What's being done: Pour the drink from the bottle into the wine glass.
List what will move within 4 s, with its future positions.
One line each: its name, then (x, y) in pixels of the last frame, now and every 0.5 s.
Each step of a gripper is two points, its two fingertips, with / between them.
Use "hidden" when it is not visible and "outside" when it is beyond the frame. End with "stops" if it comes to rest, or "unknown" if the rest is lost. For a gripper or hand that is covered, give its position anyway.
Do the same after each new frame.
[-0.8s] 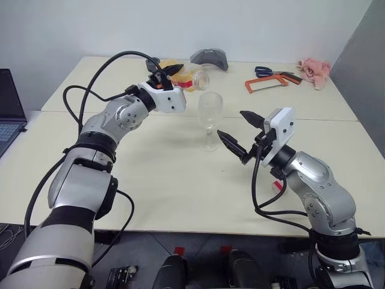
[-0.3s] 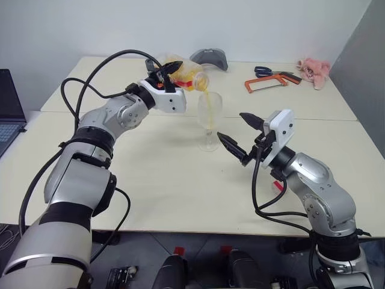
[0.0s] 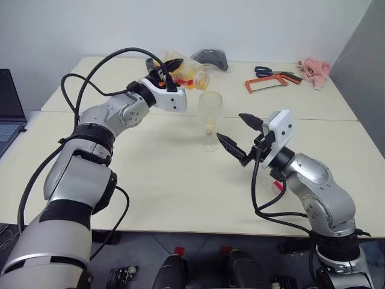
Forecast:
clear plastic juice bottle: (182, 70) (182, 67) (182, 65) (181, 64) (181, 64) (179, 67) (148, 96) (130, 115) (128, 118)
left gripper: (183, 59)/(181, 77) (183, 57)/(180, 74) (183, 54)/(179, 72) (182, 53)/(178, 71) (181, 52)/(178, 70) (183, 66)/(172, 67) (156, 96)/(137, 93) (138, 114)/(118, 115) (144, 125)/(110, 125)
right gripper: (217, 133)/(239, 114) (216, 136)/(238, 117) (215, 138)/(237, 119) (215, 138)/(237, 119) (215, 138)/(236, 119) (213, 136)/(235, 116) (201, 151)/(219, 127) (186, 154)/(203, 129) (183, 154)/(199, 129)

